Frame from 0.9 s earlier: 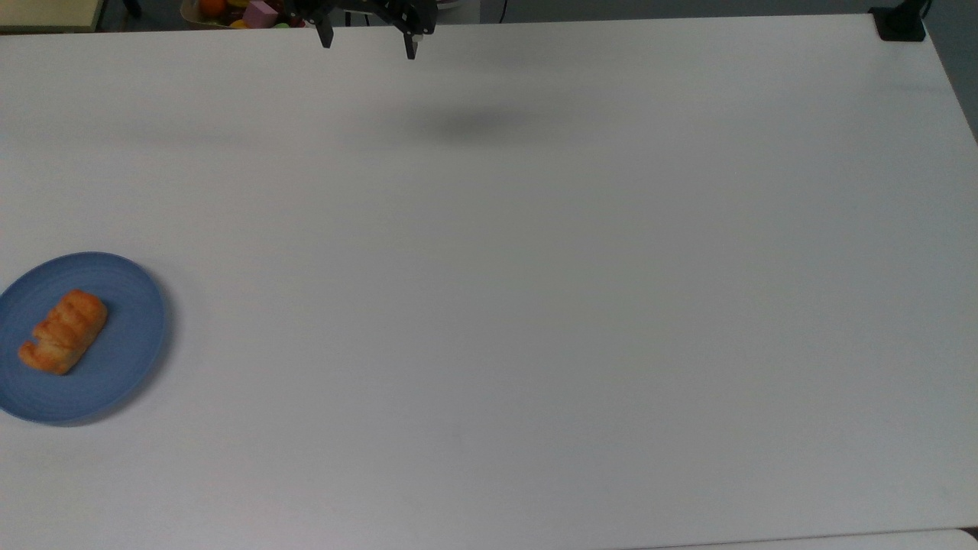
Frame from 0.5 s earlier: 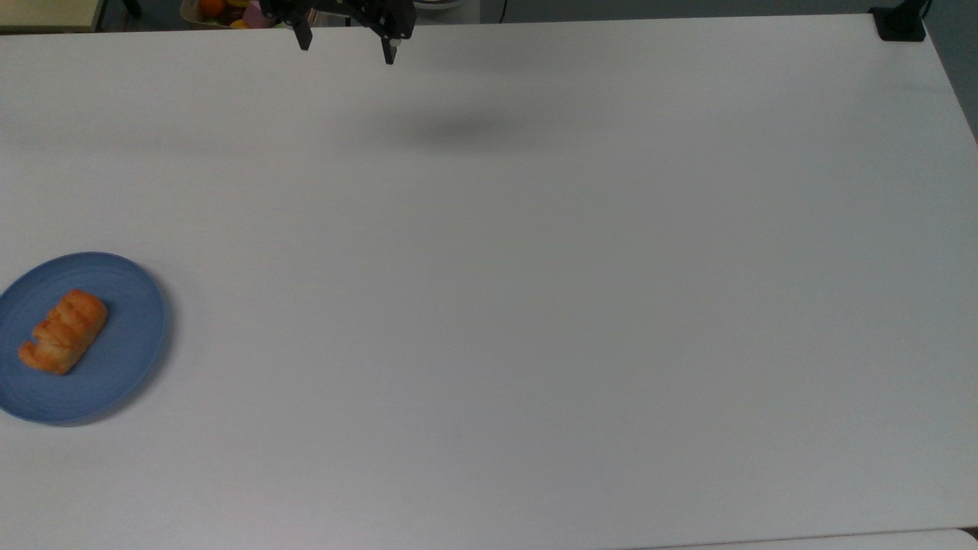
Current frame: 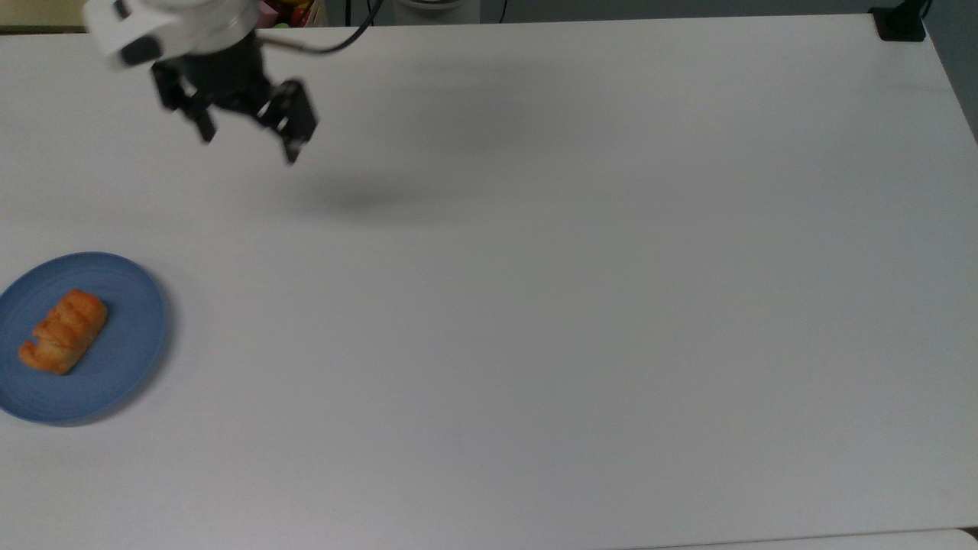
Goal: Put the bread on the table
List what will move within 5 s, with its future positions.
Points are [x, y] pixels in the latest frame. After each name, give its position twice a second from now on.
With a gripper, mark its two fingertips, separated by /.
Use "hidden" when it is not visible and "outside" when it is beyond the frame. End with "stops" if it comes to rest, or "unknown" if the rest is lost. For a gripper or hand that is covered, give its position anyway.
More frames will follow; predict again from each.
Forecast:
golden bread pastry: [66, 333] [66, 333] [66, 333] [66, 335] [62, 342] [23, 324] [47, 217] [80, 158] [85, 152] stops
gripper: [213, 140]/[289, 158] [72, 239]/[135, 271] [32, 294]/[85, 331] [50, 310]/[97, 346] [63, 333]/[75, 342] [13, 315]/[20, 320] [38, 203]/[46, 205] [74, 132]/[81, 133] [80, 145]/[95, 147] [56, 140]/[123, 144] [49, 129]/[120, 136]

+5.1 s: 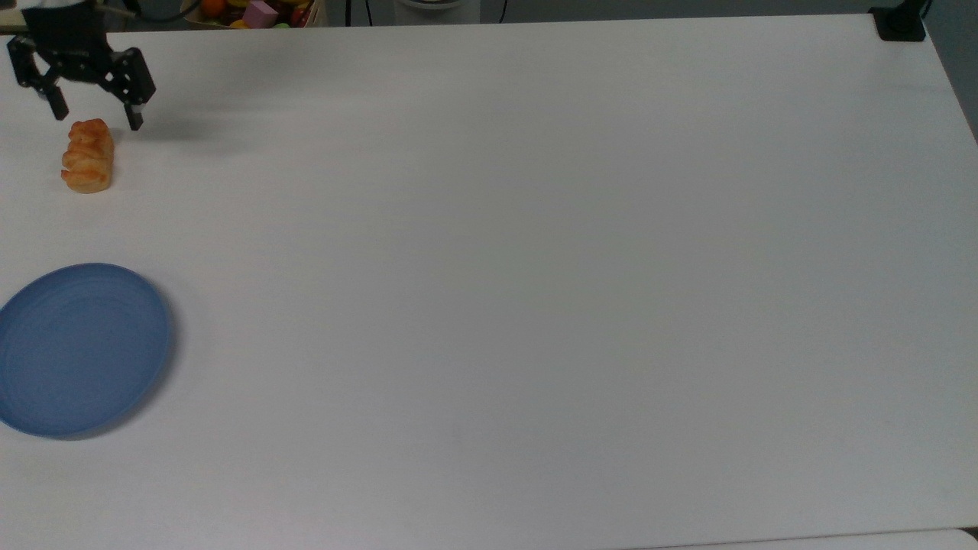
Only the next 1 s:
gripper: [61, 120]/[131, 130] [157, 48]/[231, 61] [316, 26]/[397, 26]

